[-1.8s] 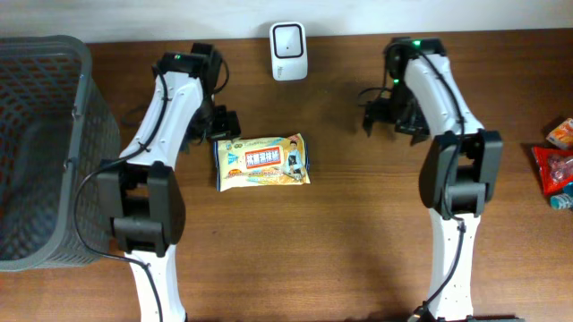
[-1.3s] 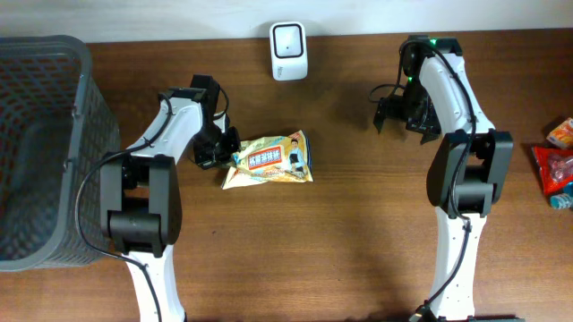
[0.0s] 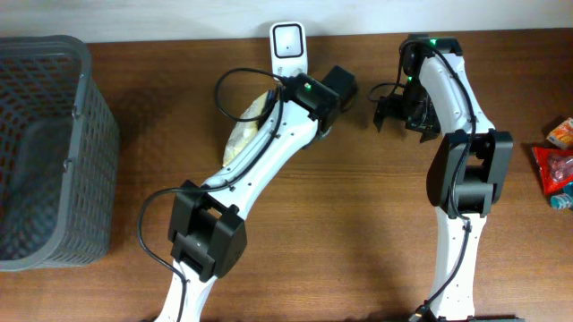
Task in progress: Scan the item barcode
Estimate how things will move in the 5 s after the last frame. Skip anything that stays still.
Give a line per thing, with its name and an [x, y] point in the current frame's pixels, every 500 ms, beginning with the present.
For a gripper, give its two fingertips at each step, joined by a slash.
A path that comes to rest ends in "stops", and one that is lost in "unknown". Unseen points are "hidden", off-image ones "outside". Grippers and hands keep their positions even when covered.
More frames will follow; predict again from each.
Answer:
yellow wet wipes pack: [252, 131] [247, 146] [247, 146] [247, 146] [247, 146] [257, 149] [257, 147] [273, 147] [288, 147] stops
robot's left gripper: [259, 123]/[273, 129] [265, 133]/[294, 139] [218, 122]/[261, 123] [194, 106]/[232, 107] [234, 142]/[234, 142] [288, 137]/[288, 137] [195, 134]/[195, 134] [235, 153]/[235, 153] [246, 145]/[246, 145] [204, 123]/[244, 117] [192, 116]/[232, 109]

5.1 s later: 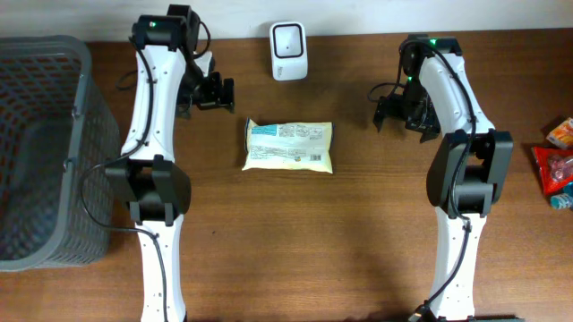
yellow wet wipes pack: [288, 147] [288, 147] [241, 124] [170, 89] [232, 131] [252, 133] [281, 138] [299, 142] [303, 143] [303, 143] [302, 135]
robot's left gripper: [193, 117]/[233, 111] [250, 150]/[276, 147] [202, 103]/[202, 103] [160, 101]/[160, 101] [298, 134]/[303, 135] [230, 132]/[230, 132] [297, 147]/[297, 147] [177, 95]/[221, 86] [173, 99]/[217, 90] stops
robot's right gripper: [381, 132]/[419, 141] [381, 131]/[419, 141] [381, 132]/[419, 141] [381, 132]/[419, 141] [381, 132]/[419, 141] [381, 132]/[419, 141] [381, 132]/[419, 141] [381, 131]/[419, 141] [351, 112]/[383, 128] [281, 146]/[302, 118] [303, 157]/[316, 140]

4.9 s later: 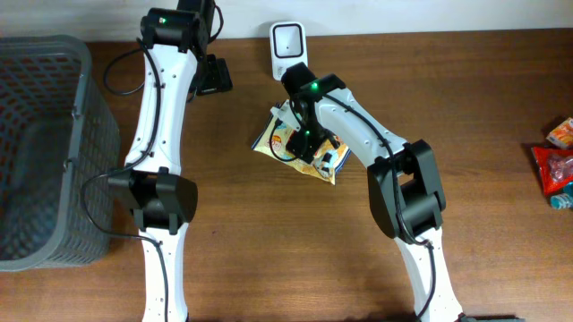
yellow wet wipes pack: [303, 143] [298, 105] [294, 67] [332, 58] [435, 93] [538, 128] [534, 126] [529, 125] stops
robot's right gripper: [302, 159]/[320, 134] [307, 120]/[307, 119] [296, 45]/[296, 45] [317, 55]/[317, 55] [571, 112]/[571, 112] [564, 107]/[571, 118] [570, 85]/outside [417, 195]/[469, 208] [401, 174]/[448, 187] [394, 201]/[439, 190] [386, 198]/[432, 182]

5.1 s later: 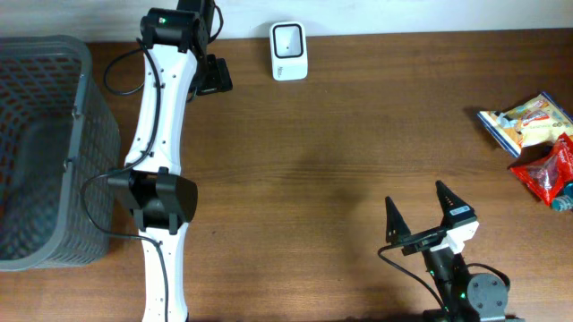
robot's left gripper: [173, 99]/[217, 90] [173, 99]/[217, 90] [173, 99]/[217, 90] [173, 99]/[217, 90] [172, 107]/[216, 98] [179, 126]/[227, 119] [152, 198]/[201, 188] [156, 201]/[203, 197] [142, 207]/[190, 200] [144, 205]/[193, 202] [137, 208]/[185, 201]
robot's right gripper: [388, 196]/[435, 180] [396, 196]/[441, 190] [400, 195]/[446, 191] stops

